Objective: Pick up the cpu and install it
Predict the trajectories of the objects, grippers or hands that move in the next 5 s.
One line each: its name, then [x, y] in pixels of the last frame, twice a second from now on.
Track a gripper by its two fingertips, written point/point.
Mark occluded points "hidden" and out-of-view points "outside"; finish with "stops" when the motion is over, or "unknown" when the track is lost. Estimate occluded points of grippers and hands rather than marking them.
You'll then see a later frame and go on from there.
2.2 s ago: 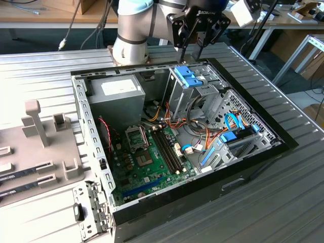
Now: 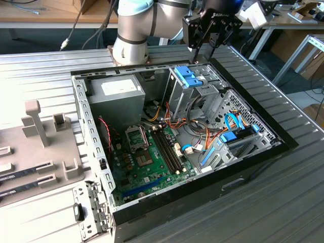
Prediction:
gripper: [206, 58]/[193, 60] [206, 59]/[193, 60] [206, 59]/[193, 61] [207, 61]/[194, 62] [208, 62]/[195, 64] [209, 64]/[196, 65] [210, 65]/[197, 67] [211, 66]/[197, 68] [211, 67]/[198, 69] stops

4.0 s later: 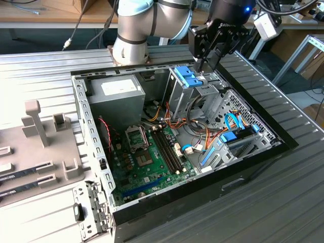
gripper: [211, 67]/[198, 69] [212, 68]/[198, 70] [212, 69]/[199, 71] [213, 70]/[199, 72] [213, 71]/[200, 73] [213, 72]/[200, 74] [214, 73]/[200, 75] [214, 74]/[201, 76] [215, 75]/[201, 77] stops

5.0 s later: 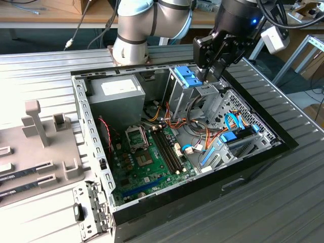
gripper: [215, 77]/[202, 79] [216, 78]/[202, 80] [216, 78]/[203, 81] [217, 79]/[203, 82] [217, 81]/[204, 83] [218, 82]/[204, 84] [219, 83]/[205, 86] [219, 85]/[206, 87] [220, 86]/[206, 88] stops

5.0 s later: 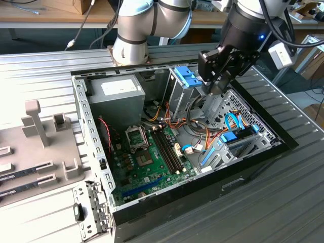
gripper: [220, 88]/[206, 91] [219, 89]/[205, 92] [219, 90]/[205, 92] [218, 91]/[204, 93] [217, 93]/[204, 96] [217, 94]/[203, 97] [217, 95]/[203, 98] stops

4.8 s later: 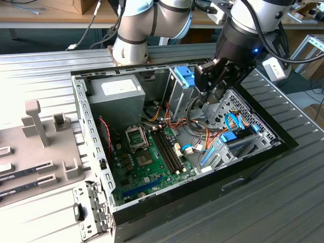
gripper: [216, 97]/[203, 100] [216, 98]/[203, 100] [216, 98]/[203, 101] [216, 99]/[203, 102] [216, 100]/[203, 103] [216, 101]/[203, 103] [216, 101]/[203, 104] stops

